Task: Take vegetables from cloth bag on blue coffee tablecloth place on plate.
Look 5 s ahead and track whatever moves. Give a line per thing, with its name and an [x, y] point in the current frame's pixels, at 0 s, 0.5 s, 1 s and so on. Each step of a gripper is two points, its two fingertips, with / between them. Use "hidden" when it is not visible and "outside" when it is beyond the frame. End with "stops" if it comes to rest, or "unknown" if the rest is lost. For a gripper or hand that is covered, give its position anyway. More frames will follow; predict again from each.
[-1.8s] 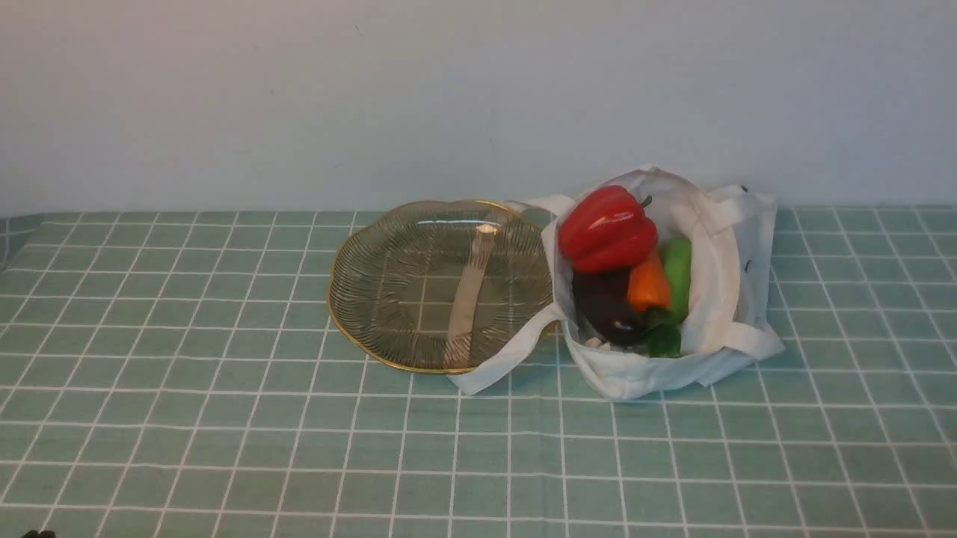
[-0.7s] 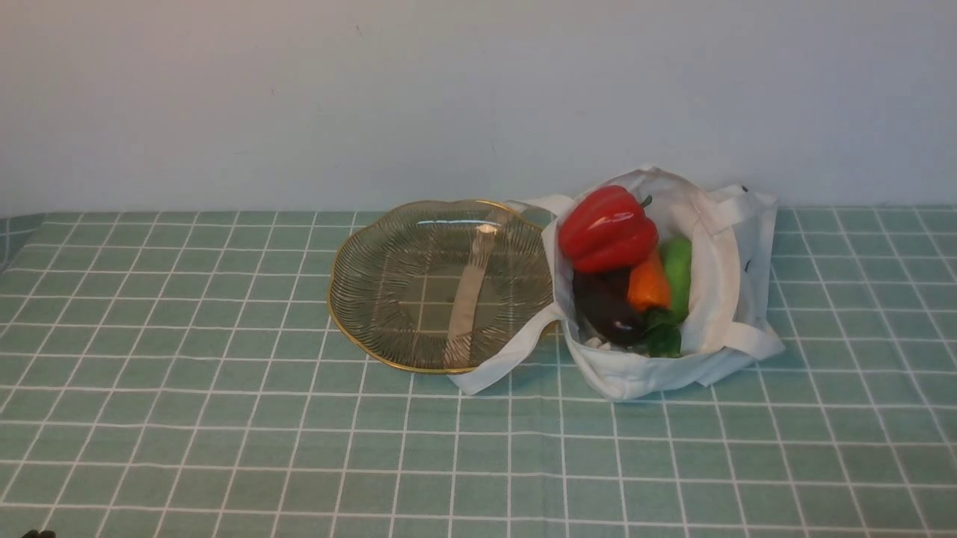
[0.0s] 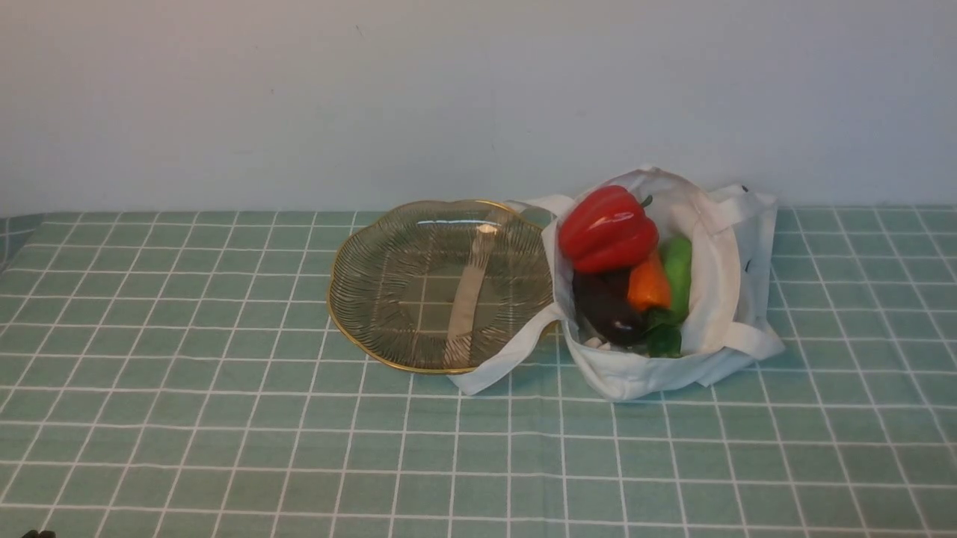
robot's right gripper: outside outside outside [757, 276]/[773, 279] [616, 202]/[676, 220] [603, 197]/[662, 212] [602, 204]/[655, 221] [611, 209]/[643, 217] [633, 195]/[635, 196] [638, 186]/[647, 187] [607, 199]/[671, 206]

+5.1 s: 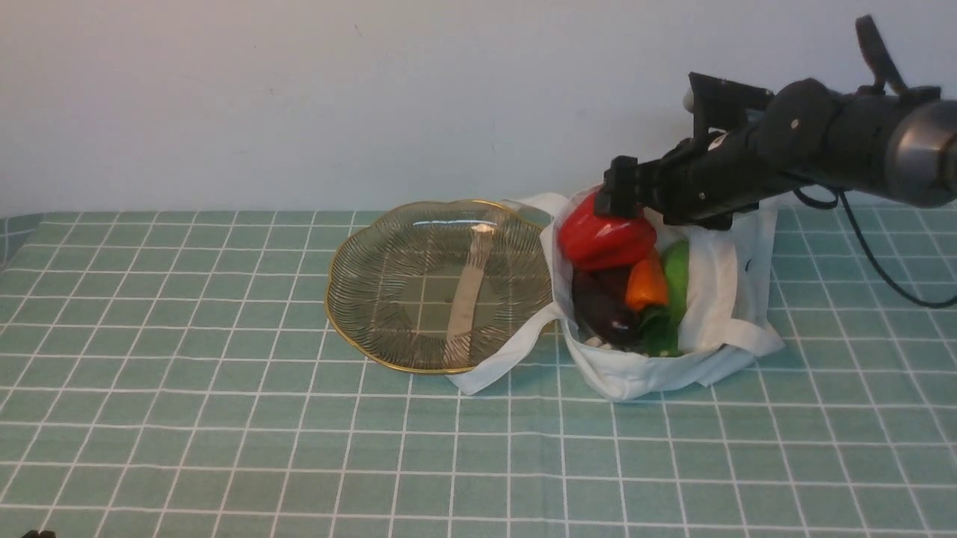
red bell pepper: [606, 230] [604, 230] [598, 236] [593, 242] [593, 239] [594, 241] [593, 242] [594, 218] [564, 214] [496, 232] [435, 233]
robot's right gripper: [605, 207]/[668, 214] [595, 210]/[657, 223] [592, 229]/[649, 236] [590, 271]/[643, 263] [584, 228]/[639, 214] [578, 214]/[634, 199] [572, 228]/[621, 214] [581, 218]/[615, 205] [523, 153]/[558, 145] [405, 206]/[450, 190] [514, 90]/[562, 71]

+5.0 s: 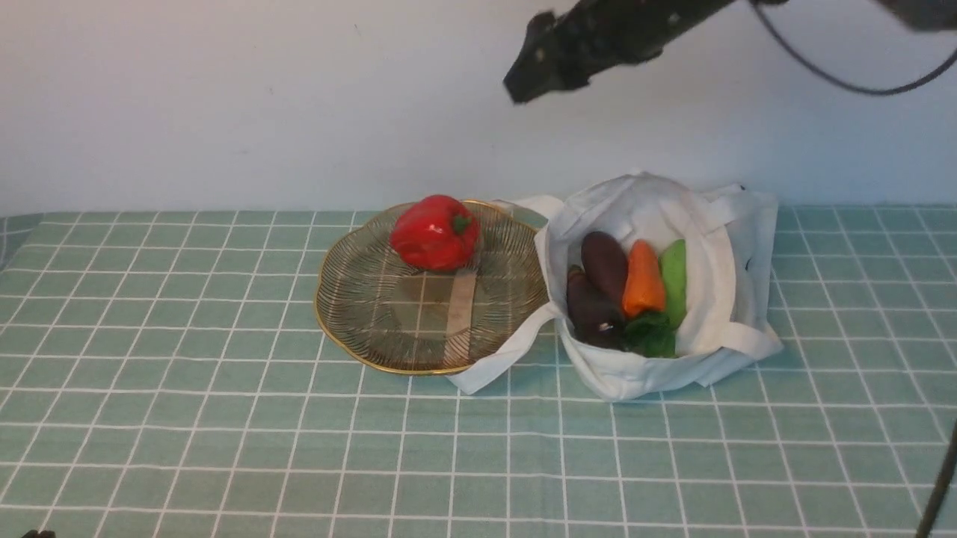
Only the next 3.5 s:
robot's right gripper: [514, 90]/[562, 71] outside outside outside outside outside outside outside

